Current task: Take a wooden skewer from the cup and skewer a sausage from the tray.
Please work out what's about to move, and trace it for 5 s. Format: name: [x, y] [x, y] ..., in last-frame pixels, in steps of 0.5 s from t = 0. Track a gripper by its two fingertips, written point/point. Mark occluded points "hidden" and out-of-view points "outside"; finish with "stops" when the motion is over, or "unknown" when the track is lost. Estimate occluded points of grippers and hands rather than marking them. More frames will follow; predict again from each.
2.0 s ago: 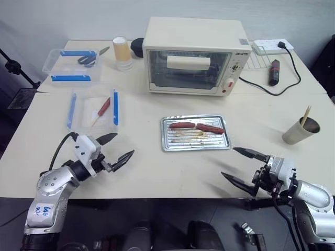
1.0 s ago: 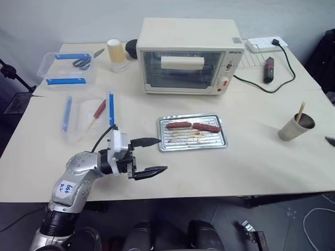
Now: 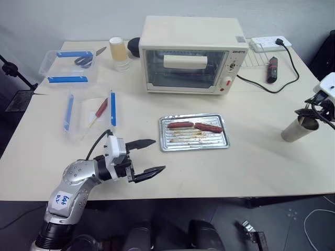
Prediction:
wooden skewer: [302, 121] [302, 121] [300, 121] [300, 121] [300, 121] [302, 120] [301, 78] [226, 97] [211, 98] [215, 93] [204, 87]
left gripper: [156, 141]/[166, 167] [156, 140]/[166, 166] [157, 139]/[166, 164] [157, 139]/[166, 165] [157, 139]/[166, 165] [157, 140]/[167, 165] [159, 132]/[169, 159] [183, 106]/[197, 131] [203, 79]/[222, 101] [217, 92]/[220, 94] [197, 95]/[200, 98]
right gripper: [305, 101]/[294, 111] [298, 100]/[289, 111] [295, 105]/[286, 116] [291, 112]/[283, 122] [290, 116]/[288, 119] [295, 108]/[294, 110] [305, 55]/[303, 58] [235, 71]/[233, 73] [223, 70]/[221, 72] [224, 64]/[223, 67] [229, 83]/[227, 90]

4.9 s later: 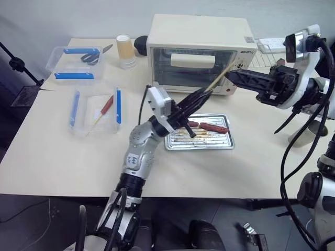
wooden skewer: [218, 79] [149, 120] [120, 142] [123, 143] [126, 144] [129, 145] [139, 151] [150, 157] [155, 160] [156, 162] [158, 163]
red sausage: [214, 128] [213, 128] [211, 128] [210, 129] [209, 130] [207, 131] [202, 140] [197, 149] [195, 153] [194, 154] [193, 155]
left gripper: [210, 88]/[213, 91] [147, 121]/[149, 124] [120, 141]/[123, 144] [124, 142]/[126, 145] [127, 143]/[129, 146] [129, 144]/[131, 147] [139, 150]/[141, 153] [148, 156]/[150, 160] [153, 159]/[155, 163] [155, 160]/[156, 164] [157, 162]/[158, 165]
right gripper: [226, 73]/[225, 75] [242, 125]/[239, 147] [231, 121]/[228, 142] [221, 123]/[219, 140] [210, 125]/[209, 138] [202, 128]/[201, 136] [197, 137]/[197, 144] [192, 145]/[192, 153] [190, 150]/[190, 157] [189, 151]/[189, 158] [188, 152]/[188, 159]

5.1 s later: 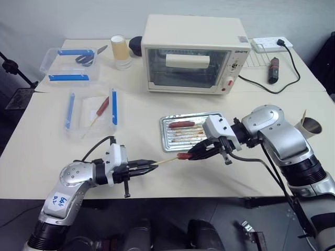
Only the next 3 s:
wooden skewer: [158, 163] [161, 163] [170, 160] [181, 155] [182, 159] [138, 142] [93, 104]
red sausage: [193, 155] [194, 156] [196, 155] [200, 153] [201, 157] [152, 131] [96, 90]
left gripper: [157, 162]/[159, 166] [160, 161]/[162, 165] [169, 158]/[170, 162] [179, 154]/[181, 157] [181, 158]/[182, 162] [136, 143]/[138, 146] [92, 106]/[96, 106]
right gripper: [188, 152]/[188, 159] [189, 153]/[190, 161] [191, 152]/[192, 159] [195, 150]/[196, 157] [191, 152]/[195, 165] [208, 135]/[211, 160] [214, 116]/[206, 144]

